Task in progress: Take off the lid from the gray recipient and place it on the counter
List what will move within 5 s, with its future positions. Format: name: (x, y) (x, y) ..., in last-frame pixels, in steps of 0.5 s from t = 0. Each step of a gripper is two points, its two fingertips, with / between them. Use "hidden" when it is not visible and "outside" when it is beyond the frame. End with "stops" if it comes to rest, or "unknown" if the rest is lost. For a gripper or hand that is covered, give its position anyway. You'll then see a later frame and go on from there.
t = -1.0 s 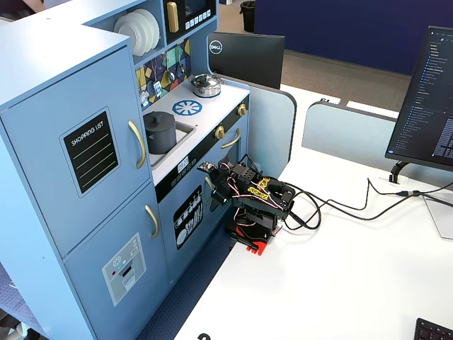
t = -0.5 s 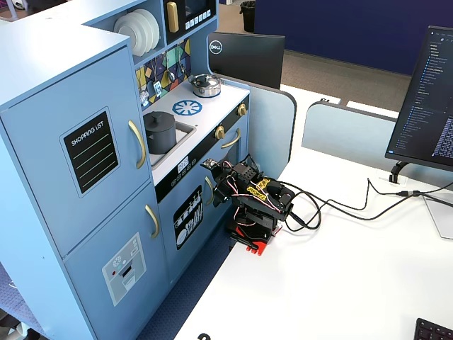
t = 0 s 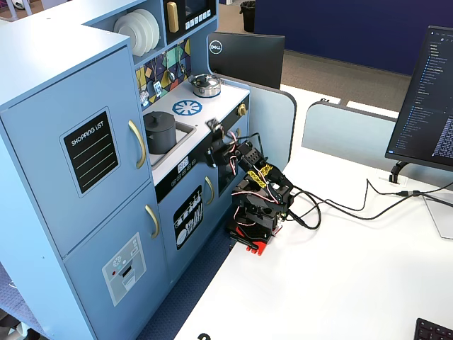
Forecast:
gray round lid: (159, 121) (159, 121) (159, 121) (159, 121) (159, 121) (159, 115) (186, 99) (200, 107) (201, 113) stops
black robot gripper: (210, 167)/(212, 165) (173, 125)/(183, 119) (163, 125)/(173, 117) (152, 125)/(163, 115) (150, 122)/(157, 116) (153, 113)/(157, 109) (182, 97)/(187, 94) (196, 105)/(201, 103) (196, 112)/(203, 110) (193, 111)/(205, 108) (198, 128)/(209, 126)

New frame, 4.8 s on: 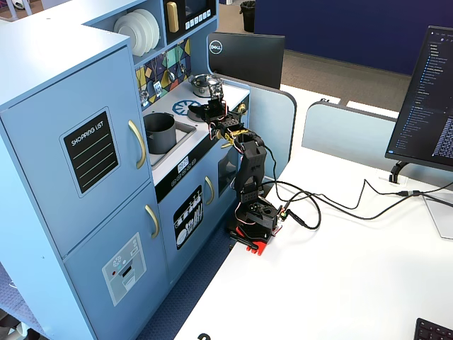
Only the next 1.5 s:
black robot gripper: (189, 107)/(205, 106) (212, 159)/(214, 157) (208, 206)/(210, 204) (212, 210)/(213, 208)

